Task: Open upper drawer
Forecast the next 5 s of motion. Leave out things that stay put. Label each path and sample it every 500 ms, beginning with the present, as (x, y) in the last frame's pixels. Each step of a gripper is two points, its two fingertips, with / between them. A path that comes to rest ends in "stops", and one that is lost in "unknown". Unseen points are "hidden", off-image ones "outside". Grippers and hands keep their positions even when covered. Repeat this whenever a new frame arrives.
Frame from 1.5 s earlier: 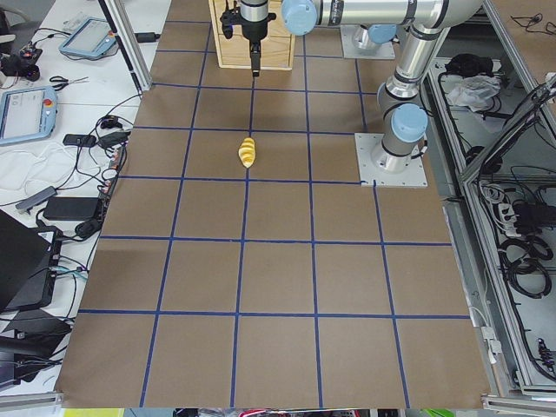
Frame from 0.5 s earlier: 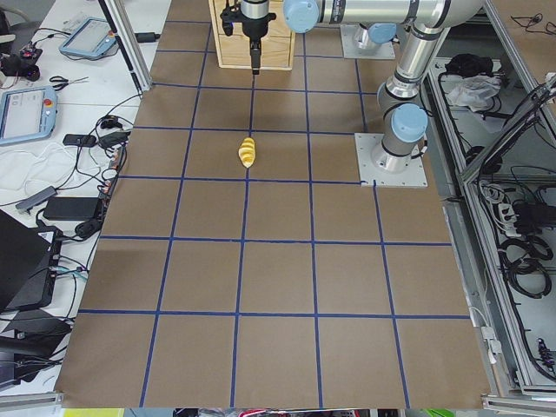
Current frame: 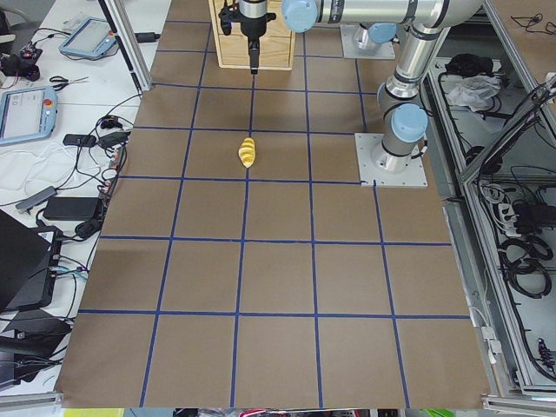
black robot gripper: (254, 73)/(255, 68) (253, 66)/(254, 60) (252, 58)/(254, 53) (251, 50)/(254, 45) (250, 38)/(254, 35) (250, 35)/(255, 32) (251, 36)/(256, 33) (253, 36)/(257, 34) (252, 38)/(257, 36) stops

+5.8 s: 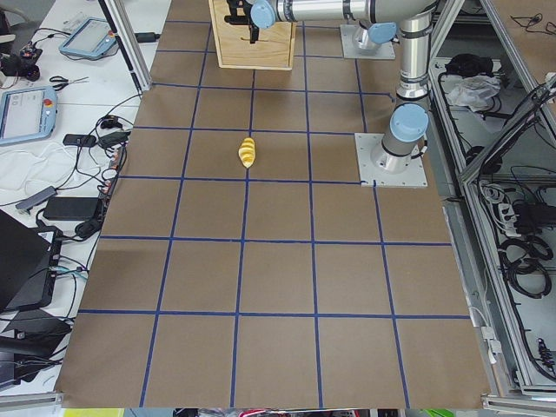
wooden drawer with black handle: (251, 18) (251, 20) (251, 21) (251, 23) (251, 24) (251, 25) (251, 27) stops
black robot gripper: (252, 43)/(256, 40) (253, 45)/(257, 41) (253, 46)/(257, 43) (251, 49)/(255, 44) (250, 50)/(254, 46) (249, 52)/(253, 47) (247, 54)/(251, 50) (245, 58)/(248, 53) (243, 61)/(246, 57) stops

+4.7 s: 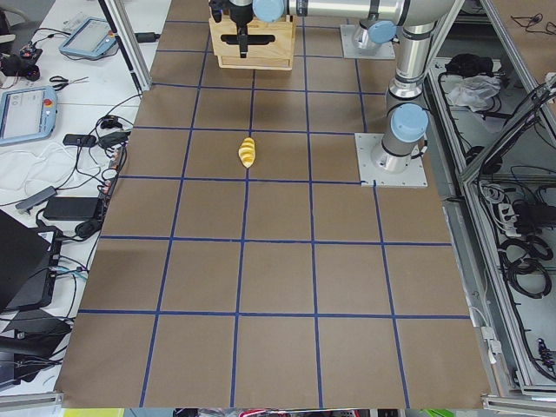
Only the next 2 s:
black robot gripper: (243, 57)/(245, 52) (246, 68)/(247, 63) (248, 78)/(249, 73) stops

